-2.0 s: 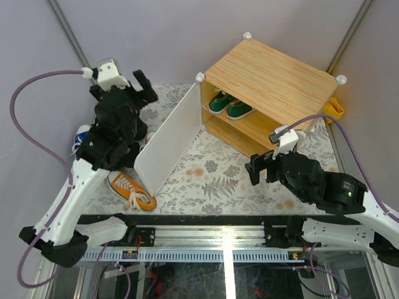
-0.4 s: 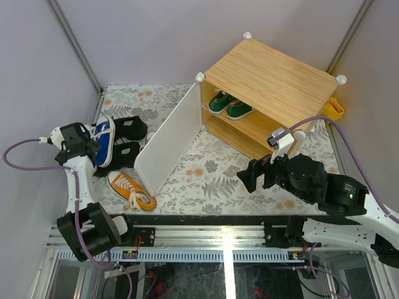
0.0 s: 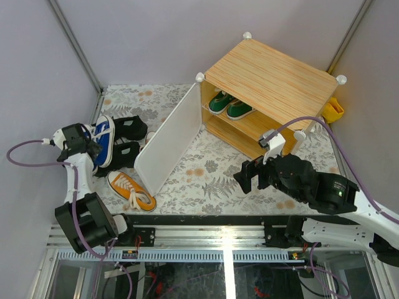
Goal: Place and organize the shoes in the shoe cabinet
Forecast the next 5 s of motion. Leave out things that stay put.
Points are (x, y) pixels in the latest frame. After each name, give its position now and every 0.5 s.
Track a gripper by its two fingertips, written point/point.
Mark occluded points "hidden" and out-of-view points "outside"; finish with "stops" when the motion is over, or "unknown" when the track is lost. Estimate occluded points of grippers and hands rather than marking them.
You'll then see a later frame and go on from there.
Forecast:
blue sneaker: (104, 141) (104, 140) (104, 140) (105, 127) (114, 102) (123, 90) (120, 93) (135, 84) (168, 93) (175, 119) (185, 158)
blue sneaker: (89, 148) (90, 147) (91, 145) (100, 125) (108, 98) (118, 95) (114, 154) (95, 196) (90, 210) stops
white cabinet door: (170, 140) (170, 140) (170, 140) (170, 140) (170, 140) (170, 140) (176, 142) (185, 144) (210, 142) (228, 138) (233, 136)
robot's left gripper: (84, 167)/(95, 153) (92, 161)/(93, 159) (94, 153)/(94, 153) (81, 112)/(81, 111) (79, 81)/(79, 80) (80, 57)/(80, 56) (80, 47)/(80, 46) (123, 49)/(123, 49) (168, 59)/(168, 59) (171, 85)/(171, 85) (196, 134)/(196, 134)
robot's right gripper: (233, 174)/(254, 162) (234, 174)/(255, 162) (237, 173)/(258, 161) (237, 171)/(258, 160) (237, 170)/(259, 159) (242, 163)/(265, 153) (249, 156)/(273, 147) (246, 157)/(271, 148) (252, 159)/(277, 151) (253, 158)/(277, 150) (250, 155)/(275, 146)

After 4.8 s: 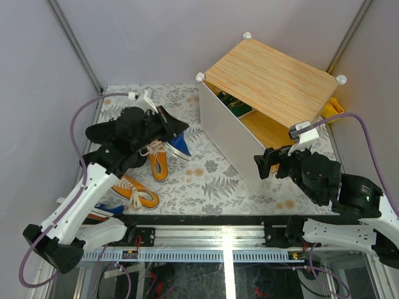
blue sneaker: (176, 141) (197, 183) (184, 208) (183, 208) (183, 208) (183, 208) (181, 205) (166, 168) (172, 140) (195, 150) (225, 174)
white cabinet door: (233, 136) (233, 136) (233, 136) (233, 136) (233, 136) (233, 136) (232, 136) (228, 138) (199, 143) (190, 144) (187, 144)
robot's left gripper: (189, 124)/(189, 124) (196, 160)/(196, 160) (183, 185)/(197, 183) (185, 191)/(205, 192) (186, 195)/(206, 199) (189, 196)/(195, 197) (185, 191)/(185, 191) (165, 152)/(165, 152) (158, 121)/(158, 121) (202, 106)/(203, 106) (231, 159)/(231, 159)
robot's right gripper: (253, 155)/(278, 146) (250, 156)/(275, 147) (247, 159)/(272, 150) (246, 164)/(270, 154) (248, 164)/(272, 155) (248, 164)/(272, 156) (253, 165)/(277, 157) (232, 168)/(254, 156) (208, 202)/(213, 179) (267, 169)/(282, 153) (271, 166)/(290, 152)

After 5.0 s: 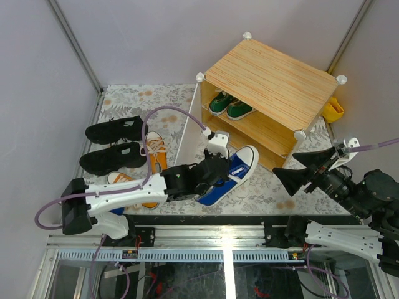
blue sneaker: (228, 176) (239, 188) stops
blue sneaker: (90, 210) (90, 210) (90, 210) (90, 210) (90, 210) (90, 210) (90, 210) (90, 210) (90, 210) (91, 209) (94, 201)
robot's left gripper: (231, 161)/(231, 161) (241, 173)/(248, 174) (241, 157)/(265, 163) (170, 98)/(197, 93) (94, 125)/(109, 108) (88, 169)/(92, 147) (89, 200)/(84, 179) (81, 215)/(76, 194) (79, 219)/(77, 199) (85, 212)/(85, 204) (89, 202)/(91, 196)
robot's right gripper: (271, 166)/(290, 152) (272, 165)/(291, 152) (270, 167)/(289, 154) (259, 166)/(279, 152) (249, 169)/(268, 153) (250, 175)/(267, 158) (248, 177)/(264, 160) (242, 181)/(258, 164) (243, 180)/(259, 164) (248, 179)/(263, 163) (246, 178)/(263, 162)

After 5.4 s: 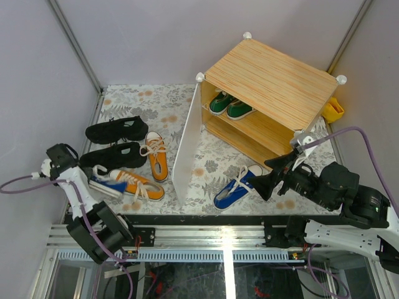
blue sneaker: (99, 182) (103, 138) (150, 105) (196, 73) (197, 83) (202, 110) (197, 126) (202, 149) (211, 175) (217, 177) (217, 177)
white cabinet door: (187, 144) (188, 144) (192, 145) (197, 145) (198, 145) (195, 145) (186, 144) (174, 141) stops
robot's left gripper: (87, 184)/(89, 178) (88, 134)/(90, 130) (139, 82)/(143, 79) (182, 70)/(187, 68) (187, 84)/(193, 83) (212, 111)/(217, 111) (177, 123)/(183, 123) (197, 144)/(202, 145) (210, 164)/(214, 167) (206, 157)/(224, 169) (204, 177)/(216, 185)
robot's right gripper: (244, 176)/(262, 161) (236, 173)/(254, 158) (237, 168)/(257, 154) (240, 163)/(261, 150) (245, 159)/(268, 147) (254, 158)/(277, 147) (254, 160)/(277, 149) (254, 160)/(276, 149) (250, 163)/(272, 152) (252, 165)/(273, 154) (246, 167)/(268, 156)

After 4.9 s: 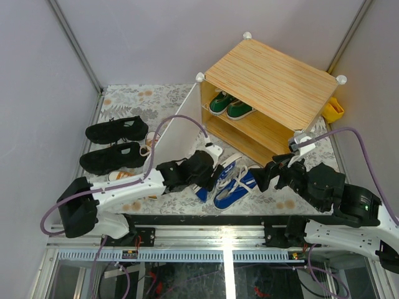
blue sneaker: (217, 177) (216, 176) (209, 167) (206, 164) (206, 164) (211, 166) (219, 169) (226, 172) stops
robot's left gripper: (204, 173)/(216, 181) (200, 169)/(211, 176) (192, 158)/(205, 163) (197, 161)/(206, 166) (199, 168)/(206, 172) (203, 174)/(203, 174) (215, 177)/(215, 177) (224, 181)/(224, 181) (225, 175)/(233, 184) (228, 176)/(237, 186) (224, 179)/(234, 190)

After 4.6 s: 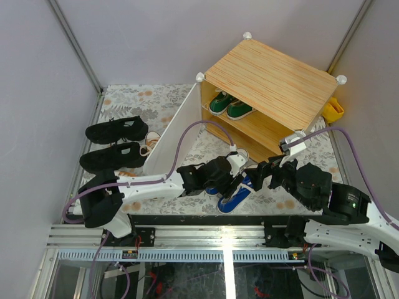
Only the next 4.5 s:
blue sneaker: (239, 189) (239, 189) (239, 189) (239, 189) (240, 186) (246, 176) (251, 167) (252, 151) (267, 140) (279, 133)
blue sneaker: (227, 172) (227, 172) (227, 172) (228, 172) (229, 170) (234, 158) (239, 146) (239, 134) (254, 127) (266, 121)
robot's left gripper: (227, 178)/(236, 188) (223, 180)/(234, 191) (221, 184)/(231, 195) (225, 188)/(232, 195) (228, 191)/(228, 191) (227, 190)/(227, 190) (229, 170)/(230, 170) (239, 152)/(239, 152) (261, 133)/(261, 133) (268, 129)/(268, 129)
robot's right gripper: (244, 168)/(266, 158) (244, 168)/(266, 158) (244, 168)/(266, 158) (245, 168)/(267, 158) (266, 156)/(289, 147) (273, 153)/(297, 144) (279, 150)/(302, 141) (282, 147)/(306, 138) (284, 146)/(308, 137) (288, 147)/(312, 138)

